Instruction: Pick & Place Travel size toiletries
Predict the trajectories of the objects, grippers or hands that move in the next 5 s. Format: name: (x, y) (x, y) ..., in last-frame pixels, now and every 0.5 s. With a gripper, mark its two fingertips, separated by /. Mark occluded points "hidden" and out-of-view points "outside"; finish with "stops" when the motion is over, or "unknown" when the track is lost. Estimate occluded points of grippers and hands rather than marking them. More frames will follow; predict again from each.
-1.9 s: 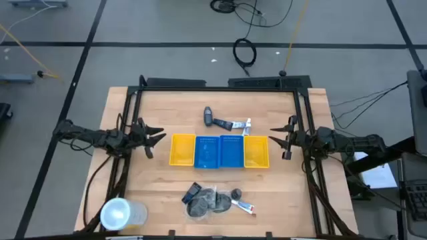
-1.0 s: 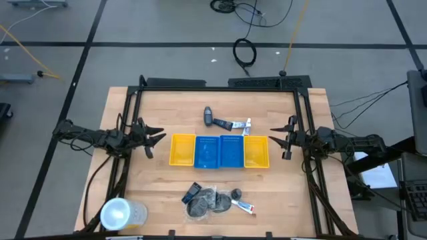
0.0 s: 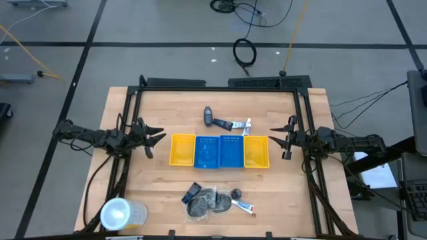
gray roll-on deodorant: (236, 195) (236, 195) (236, 195) (236, 195) (236, 195) (236, 195) (236, 195) (236, 195) (236, 195) (236, 194) (237, 183)
robot's right gripper: (267, 139)/(268, 133) (267, 138)/(268, 132) (270, 135)/(271, 129) (265, 154)/(263, 148) (249, 181)/(246, 175) (244, 193)/(239, 182) (240, 198)/(235, 185) (238, 201)/(232, 188) (233, 203)/(228, 191) (232, 201)/(229, 193) (232, 191)/(229, 183)

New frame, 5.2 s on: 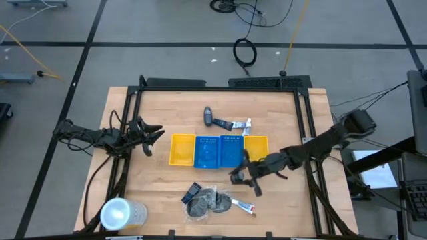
gray roll-on deodorant: (238, 177) (233, 153) (226, 146) (221, 144) (220, 144) (220, 144) (220, 144) (218, 144) (204, 141) (188, 136) (186, 139)
robot's left gripper: (164, 127)/(165, 131) (166, 129)/(166, 134) (176, 133)/(177, 138) (202, 139)/(204, 145) (218, 141)/(220, 154) (222, 140)/(225, 153) (223, 144)/(225, 153) (222, 145)/(223, 153) (200, 139)/(204, 146) (181, 142)/(186, 147) (180, 146)/(186, 151)
robot's right gripper: (232, 182)/(229, 174) (227, 155)/(227, 148) (223, 148)/(222, 140) (213, 148)/(212, 140) (213, 148)/(213, 140) (213, 148)/(213, 140) (213, 148)/(213, 140) (214, 148)/(213, 139) stops

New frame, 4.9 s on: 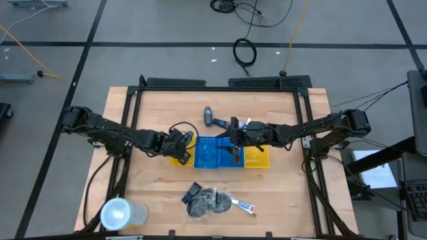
gray roll-on deodorant: (186, 138) (186, 143) hidden hidden (184, 149) (184, 149) (184, 149) (184, 149) (184, 149) (184, 149) hidden
dark navy tube: (191, 193) (191, 193) (191, 193) (191, 193) (191, 193) hidden hidden hidden (194, 187) (197, 173) (200, 149)
robot's left gripper: (180, 145)/(186, 150) (179, 146)/(186, 152) (183, 150)/(190, 156) (186, 174)/(190, 182) (181, 189)/(186, 196) (183, 196)/(189, 204) (182, 195)/(188, 203) (182, 196)/(185, 201) (183, 197)/(185, 200) (191, 180)/(193, 184) (196, 148)/(199, 152)
robot's right gripper: (215, 146)/(215, 138) (215, 146)/(216, 138) (216, 146)/(216, 138) (216, 149)/(216, 141) (217, 151)/(216, 143) (217, 152)/(217, 144) (218, 155)/(217, 147) (218, 155)/(217, 147) (218, 155)/(217, 147) (218, 155)/(217, 147) (215, 152)/(215, 144)

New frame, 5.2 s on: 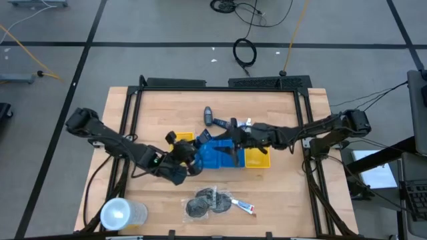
dark navy tube: (202, 139) (202, 139) (203, 138) (204, 137) (209, 137) (225, 136) (232, 140) (233, 144) (233, 148) stops
robot's left gripper: (198, 141)/(201, 145) (201, 138)/(204, 142) (201, 137)/(204, 141) (200, 136)/(205, 142) (199, 135)/(207, 145) stops
robot's right gripper: (213, 146)/(213, 138) (212, 139)/(212, 132) (212, 136)/(213, 131) (212, 134)/(212, 134) (215, 133)/(215, 133) (232, 134)/(232, 134) (237, 137)/(237, 137) (237, 139)/(237, 138) (235, 145)/(236, 139) (241, 133)/(243, 127) (247, 126)/(249, 122)

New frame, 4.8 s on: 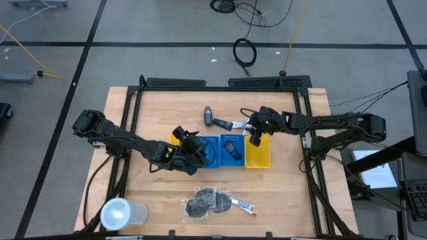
small white toothpaste tube: (247, 127) (247, 127) (247, 127) (248, 127) (250, 127) (251, 127) (252, 127) (253, 127) (254, 127) (246, 123) (235, 126)
robot's left gripper: (200, 131)/(208, 141) (201, 132)/(209, 142) (201, 132)/(209, 142) (201, 132)/(209, 142) (201, 132)/(209, 142) (201, 132)/(209, 142) (202, 132)/(210, 142) (202, 132)/(209, 142) (202, 132)/(209, 142) (203, 132)/(211, 142) (210, 133)/(218, 143)
robot's right gripper: (245, 128)/(247, 123) (249, 127)/(251, 122) (248, 128)/(250, 124) (246, 129)/(247, 125) (247, 129)/(249, 125) (249, 123)/(251, 119) (248, 121)/(251, 118) (244, 122)/(247, 119) (245, 121)/(247, 120) (236, 118)/(237, 117) (226, 127)/(226, 124)

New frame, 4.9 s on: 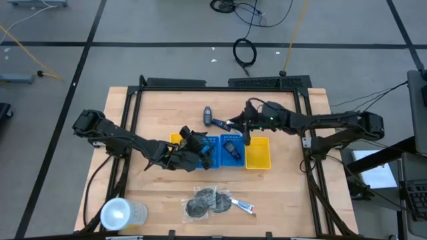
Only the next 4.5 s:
small white toothpaste tube: (236, 125) (234, 131) (231, 129) (230, 127) (230, 127) (229, 127) (227, 128) (220, 130) (212, 134) (206, 140)
robot's left gripper: (209, 132)/(217, 143) (217, 135)/(224, 147) (218, 130)/(225, 142) (218, 130)/(225, 141) (221, 130)/(225, 135) (227, 130)/(230, 134) (228, 132)/(229, 133) (227, 134)/(227, 134) (212, 139)/(212, 139) (207, 150)/(207, 150)
robot's right gripper: (227, 124)/(227, 122) (226, 132)/(225, 129) (222, 127)/(222, 124) (220, 124)/(221, 121) (220, 124)/(221, 122) (219, 126)/(220, 123) (219, 127)/(219, 124) (217, 131)/(218, 125) (218, 130)/(220, 123) (230, 128)/(232, 120)

